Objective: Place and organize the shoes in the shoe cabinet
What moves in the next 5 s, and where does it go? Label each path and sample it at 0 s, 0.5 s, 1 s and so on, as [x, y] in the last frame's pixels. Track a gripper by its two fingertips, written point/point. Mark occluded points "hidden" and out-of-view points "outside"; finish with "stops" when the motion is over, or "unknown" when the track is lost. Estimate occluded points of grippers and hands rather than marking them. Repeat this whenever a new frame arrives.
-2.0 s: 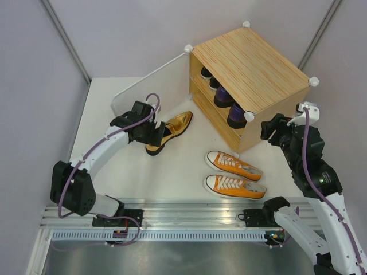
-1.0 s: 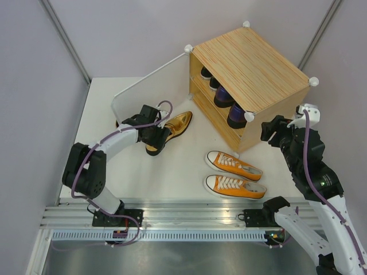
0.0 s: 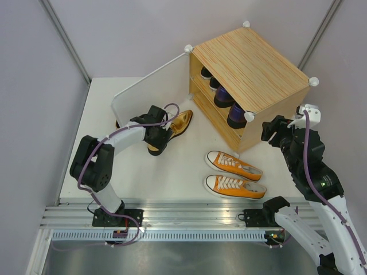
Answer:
gold loafer: [171, 132] [173, 129] [175, 126] [179, 121] [183, 116] [188, 111] [195, 105] [199, 102] stops
robot's left gripper: [151, 142]/[162, 148] [160, 131]/[171, 137] [160, 132]/[171, 138] [162, 134]/[174, 138] [167, 127]/[178, 131] [171, 117]/[182, 123] [179, 110]/[189, 117] [183, 106]/[193, 113] [186, 105]/[196, 111] [185, 104]/[199, 112] [180, 101]/[195, 108]

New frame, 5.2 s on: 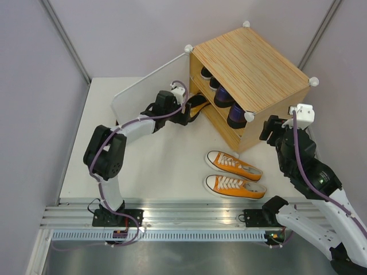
gold loafer: [201, 102] [201, 102] [201, 102] [201, 102] [202, 102] [202, 101] [203, 99] [206, 94] stops
robot's left gripper: [176, 113]/[190, 118] [179, 116]/[193, 121] [183, 116]/[192, 120] [182, 114]/[193, 119] [184, 111]/[194, 116] [184, 110]/[194, 115] [185, 104]/[195, 108] [189, 98]/[199, 101] [190, 100]/[202, 103] [187, 104]/[201, 108] [183, 107]/[196, 112]

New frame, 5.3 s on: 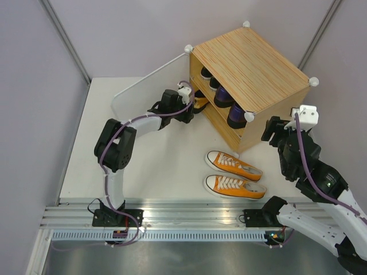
gold loafer: [206, 96] [207, 95] [209, 92] [210, 91] stops
robot's left gripper: [184, 112]/[193, 117] [190, 107]/[196, 110] [193, 103]/[199, 106] [192, 102]/[200, 105] [187, 108]/[198, 111] [195, 102]/[200, 103] [196, 102]/[201, 103] [195, 102]/[204, 103] [180, 103]/[193, 106] [131, 96]/[151, 97] [90, 93]/[111, 84]
robot's right gripper: [268, 121]/[288, 123] [266, 121]/[285, 123] [264, 120]/[284, 122] [263, 120]/[284, 122] [262, 120]/[282, 122] [263, 121]/[283, 122] [261, 119]/[281, 120] [261, 119]/[281, 120] [262, 121]/[282, 122] [257, 123]/[276, 124] [255, 124]/[274, 124]

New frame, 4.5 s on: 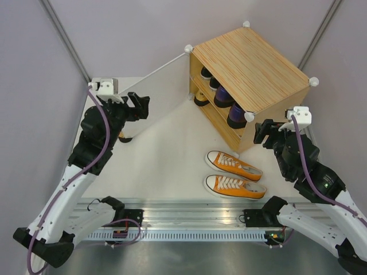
gold loafer: [125, 116] [125, 116] [125, 116] [125, 116] [125, 117] [126, 118] [106, 97] [80, 69] [84, 59] [99, 73] [111, 85]
translucent white cabinet door: [153, 97] [153, 97] [157, 100] [159, 103] [159, 103] [159, 103] [159, 103] [159, 103] [159, 103] [156, 100] [151, 95]
robot's left gripper: [128, 96]/[148, 96] [87, 95]/[107, 85] [88, 133]/[101, 118] [107, 133]/[116, 120] [118, 138]/[127, 126] [122, 142]/[128, 133] [125, 142]/[125, 142] [94, 104]/[94, 104] [95, 98]/[95, 98] [103, 111]/[103, 111] [111, 121]/[111, 121]
robot's right gripper: [257, 123]/[276, 124] [255, 124]/[274, 124] [253, 126]/[271, 126] [254, 127]/[273, 127] [256, 128]/[275, 129] [258, 130]/[277, 130] [259, 130]/[278, 131] [253, 124]/[270, 124] [218, 117]/[228, 114] [166, 99]/[175, 96] [145, 87]/[156, 84]

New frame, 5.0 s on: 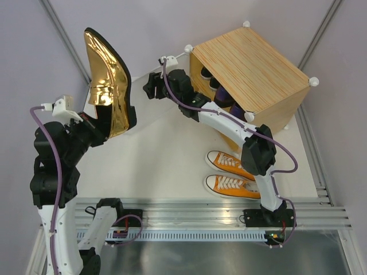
gold loafer: [110, 85] [129, 84] [157, 105] [172, 125] [177, 132] [177, 131] [177, 131] [177, 131] [177, 131] [178, 132] [183, 129]
robot's left gripper: [111, 121]/[111, 121] [125, 116]/[125, 116] [150, 133]/[150, 133] [150, 143]/[150, 143] [152, 132]/[164, 138] [148, 132]/[163, 134] [147, 155]/[161, 149] [150, 146]/[160, 136] [150, 149]/[160, 140] [153, 146]/[157, 142] [153, 142]/[158, 140]
robot's right gripper: [145, 87]/[156, 84] [173, 69]/[187, 66] [267, 51]/[286, 55] [281, 81]/[299, 86] [282, 95]/[300, 100] [287, 100]/[306, 105] [290, 110]/[309, 114] [287, 112]/[305, 115] [285, 113]/[303, 116] stops

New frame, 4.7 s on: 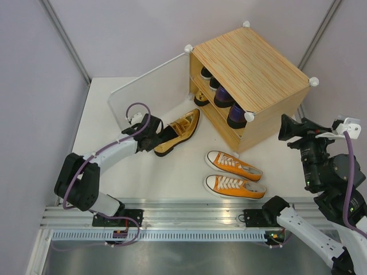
gold loafer: [178, 132] [186, 126] [194, 120] [203, 114] [211, 113] [214, 115] stops
robot's left gripper: [153, 145]/[157, 142] [156, 137]/[161, 135] [168, 123]/[173, 121] [179, 120]/[183, 119] [188, 117]/[192, 116] [189, 115]/[199, 111] [181, 106]/[198, 108] [188, 109]/[198, 121] [192, 119]/[200, 130] [194, 119]/[201, 130] [194, 121]/[201, 129]
robot's right gripper: [284, 114]/[303, 117] [281, 113]/[300, 116] [281, 113]/[300, 116] [280, 113]/[299, 116] [277, 112]/[296, 115] [276, 113]/[294, 115] [276, 114]/[296, 116] stops

